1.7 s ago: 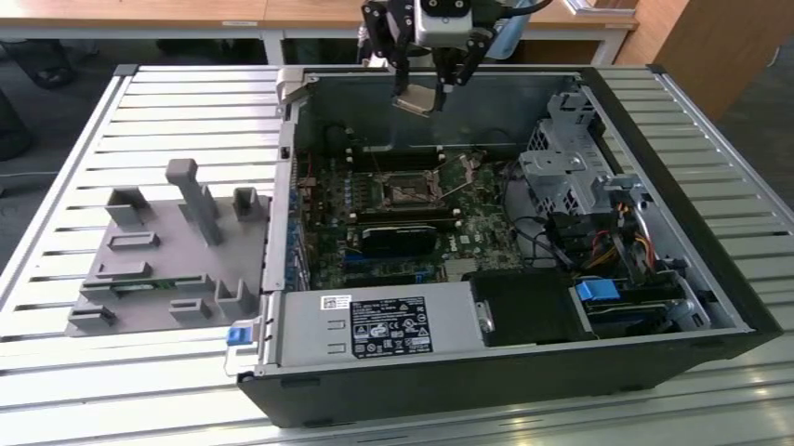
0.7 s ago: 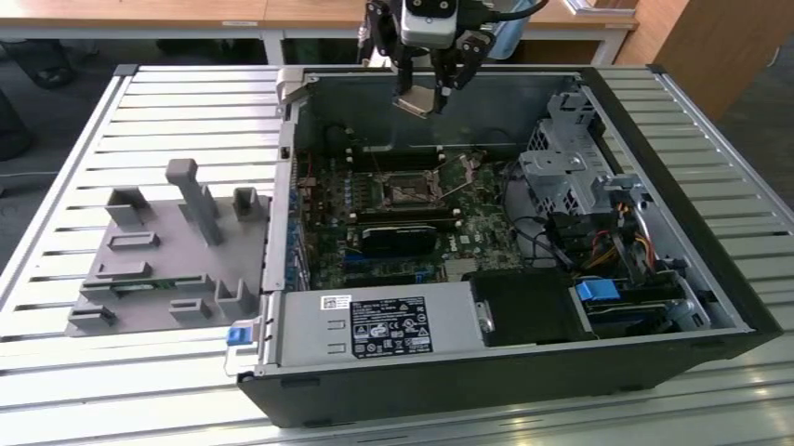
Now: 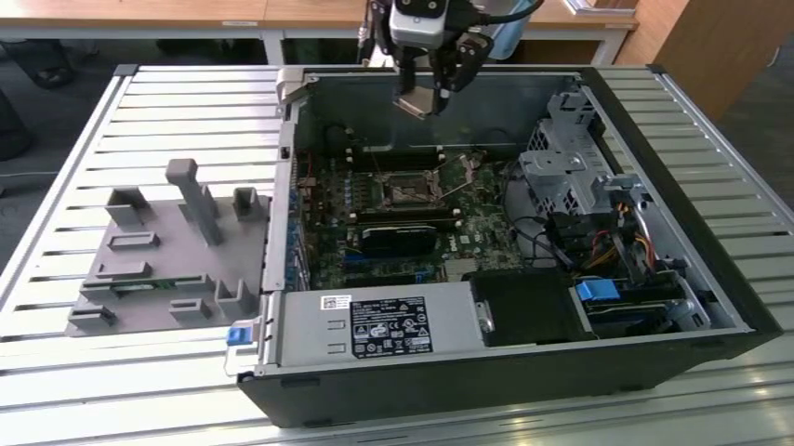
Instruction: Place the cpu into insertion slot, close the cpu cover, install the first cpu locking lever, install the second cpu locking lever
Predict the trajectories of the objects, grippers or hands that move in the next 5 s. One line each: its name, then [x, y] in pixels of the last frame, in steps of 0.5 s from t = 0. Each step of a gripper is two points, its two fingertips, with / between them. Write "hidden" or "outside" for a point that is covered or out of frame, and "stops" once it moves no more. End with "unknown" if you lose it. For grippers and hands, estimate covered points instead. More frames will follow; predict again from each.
square silver CPU: [418, 102] [418, 102] [418, 103] [419, 104] [419, 106] [419, 107] [419, 108] [419, 111] [419, 113] stops
gripper: [438, 133]/[409, 117] [438, 134]/[410, 117] [438, 135]/[412, 117] [438, 137]/[414, 117] [437, 139]/[415, 118] [436, 140]/[417, 118] [435, 142]/[419, 119] [434, 144]/[421, 120] [433, 146]/[422, 122] [432, 150]/[421, 127] [431, 155]/[422, 132]

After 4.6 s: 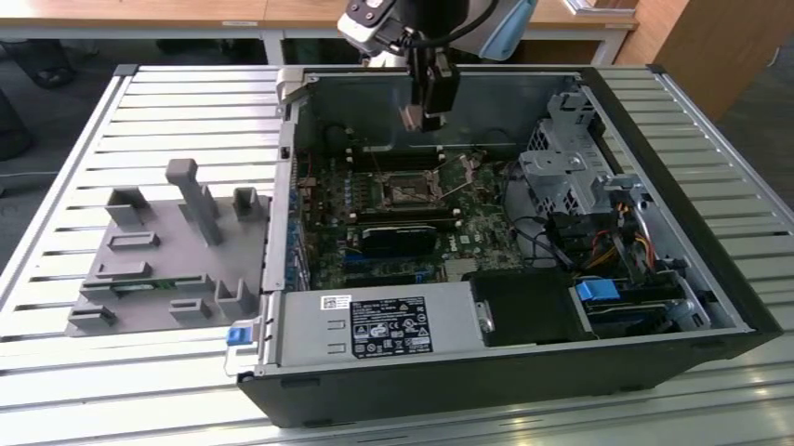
square silver CPU: [419, 116] [419, 120] [419, 124] [419, 127] [418, 131] [418, 135] [417, 139] [417, 142] [416, 143] stops
gripper: [432, 151]/[421, 128] [431, 156]/[422, 133] [431, 160]/[423, 137] [431, 164]/[423, 141] [431, 166]/[423, 143] [431, 169]/[423, 146] [430, 174]/[422, 150] [429, 176]/[422, 153] stops

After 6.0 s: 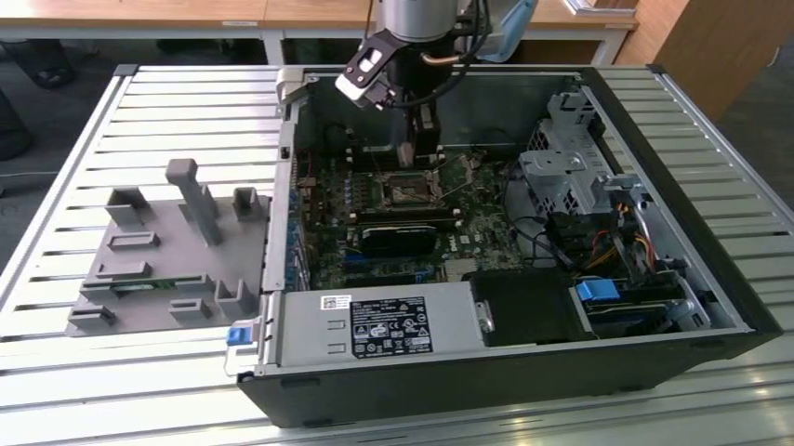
square silver CPU: [413, 154] [413, 156] [412, 159] [412, 162] [411, 164] [411, 167] [411, 169] [411, 171] [411, 174] stops
gripper: [425, 186]/[418, 163] [424, 189]/[418, 167] [424, 191]/[418, 169] [423, 193]/[417, 171] [423, 196]/[417, 174] [422, 199]/[416, 176] [421, 200]/[415, 178] [420, 202]/[415, 180] [420, 205]/[414, 183] stops

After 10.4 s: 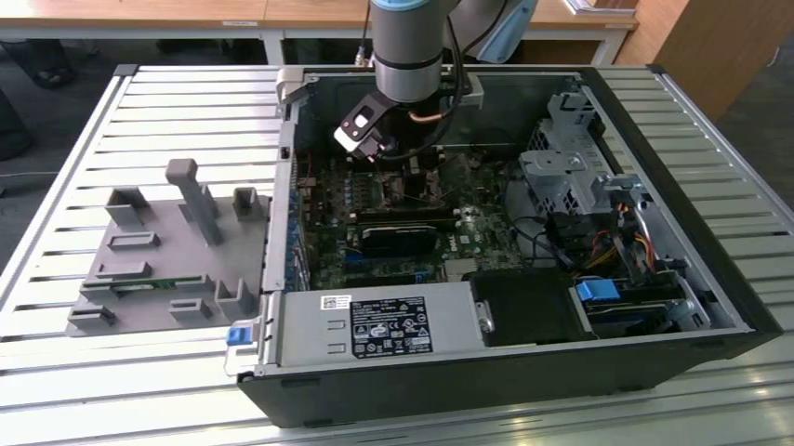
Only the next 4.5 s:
gripper: [417, 219]/[413, 197] [418, 221]/[412, 193] [418, 221]/[412, 193] [418, 219]/[412, 191] [418, 218]/[412, 190] [417, 212]/[413, 196] [416, 207]/[414, 200] [415, 203]/[415, 202] stops

